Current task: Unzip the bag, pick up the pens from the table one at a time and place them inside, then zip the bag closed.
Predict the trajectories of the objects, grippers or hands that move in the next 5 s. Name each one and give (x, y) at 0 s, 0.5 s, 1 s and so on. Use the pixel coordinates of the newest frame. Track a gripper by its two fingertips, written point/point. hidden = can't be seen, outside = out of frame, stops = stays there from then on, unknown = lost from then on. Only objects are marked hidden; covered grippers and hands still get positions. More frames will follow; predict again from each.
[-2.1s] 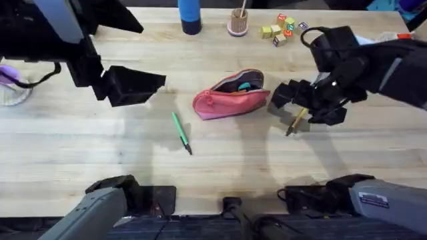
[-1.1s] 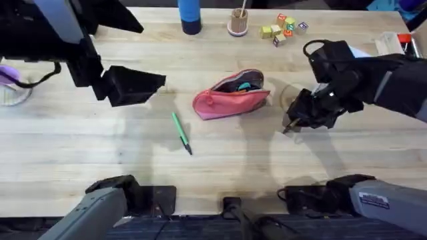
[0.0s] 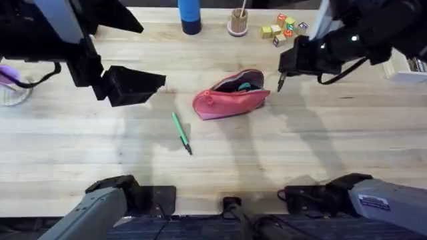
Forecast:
yellow pen: (286, 67) (270, 61) hidden hidden hidden hidden hidden hidden (231, 90) stops
robot's left gripper: (143, 30)/(164, 74) (143, 30)/(164, 74) (143, 30)/(164, 74) (143, 30)/(164, 74) (143, 30)/(164, 74) (143, 30)/(164, 74) (143, 30)/(164, 74) (145, 37)/(165, 80) (145, 47)/(171, 77) (129, 78)/(172, 83) (141, 106)/(179, 103)
robot's right gripper: (286, 70)/(286, 70) (269, 64)/(269, 64) (259, 70)/(259, 70) (251, 89)/(251, 89) (247, 87)/(247, 87) (241, 85)/(241, 85) (238, 94)/(229, 77) (239, 100)/(228, 70) (239, 87)/(244, 50) (247, 76)/(262, 41) (247, 75)/(262, 41)

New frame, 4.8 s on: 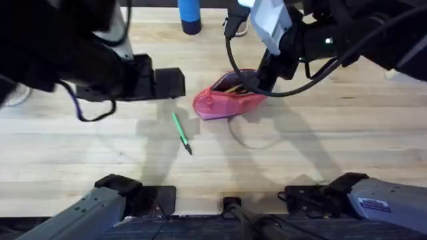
green pen: (182, 133) (182, 133) (182, 133) (182, 133) (182, 133) (182, 133) (181, 133) (184, 101) (206, 59) (236, 41) (241, 74)
robot's left gripper: (130, 97)/(171, 92) (150, 118)/(184, 113) (150, 120)/(183, 114) (155, 127)/(185, 123) (162, 124)/(191, 120) (162, 124)/(191, 119) (181, 119)/(181, 119) (185, 95)/(185, 95) (199, 16)/(199, 16) (252, 25)/(252, 25) (258, 70)/(258, 70)
robot's right gripper: (247, 75)/(262, 41) (247, 75)/(262, 41) (247, 75)/(262, 41) (246, 74)/(261, 40) (246, 74)/(262, 40) (246, 74)/(261, 40) (246, 73)/(262, 39) (253, 60)/(277, 26) (275, 55)/(310, 30) (287, 57)/(327, 29) (291, 58)/(331, 31)

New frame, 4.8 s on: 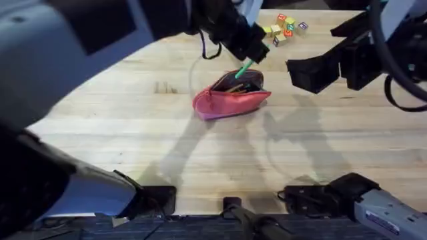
green pen: (247, 65) (231, 88) hidden hidden hidden hidden hidden hidden hidden hidden hidden
robot's left gripper: (261, 53)/(261, 53) (243, 88)/(243, 88) (226, 78)/(244, 99) (220, 71)/(239, 96) (198, 75)/(217, 104) (163, 72)/(183, 98) (178, 78)/(191, 104) (192, 87)/(194, 118) (187, 84)/(191, 115) stops
robot's right gripper: (291, 58)/(331, 31) (291, 58)/(332, 31) (291, 58)/(332, 31) (291, 58)/(331, 31) (291, 58)/(332, 31) (291, 58)/(331, 31) (289, 59)/(330, 31) (263, 63)/(295, 52) (220, 81)/(250, 73) (210, 91)/(240, 84) (190, 100)/(221, 94)

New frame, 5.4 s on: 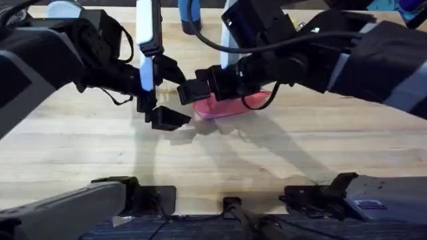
robot's left gripper: (188, 85)/(191, 116) (188, 88)/(191, 117) (176, 87)/(182, 113) (176, 87)/(182, 113) (180, 84)/(186, 110) (186, 76)/(192, 104) (202, 82)/(205, 107) (204, 92)/(204, 92) (205, 92)/(205, 92) (206, 92)/(206, 92) (208, 93)/(208, 93)
robot's right gripper: (186, 98)/(216, 94) (184, 97)/(213, 94) (202, 95)/(206, 95) (204, 95)/(204, 95) (206, 85)/(206, 85) (207, 82)/(207, 82) (207, 82)/(207, 82) (207, 82)/(207, 82) (231, 77)/(231, 77) (272, 66)/(272, 66) (288, 78)/(288, 78)

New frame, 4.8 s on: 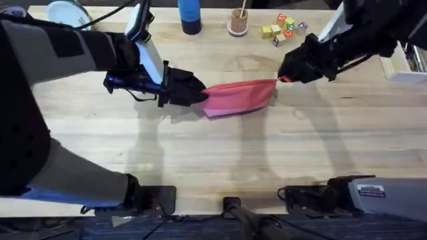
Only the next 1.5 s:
robot's left gripper: (207, 93)/(207, 93) (208, 93)/(208, 93) (203, 94)/(203, 94) (203, 82)/(206, 106)
robot's right gripper: (284, 74)/(284, 75) (287, 80)/(287, 80) (295, 59)/(322, 72) (307, 48)/(339, 61)

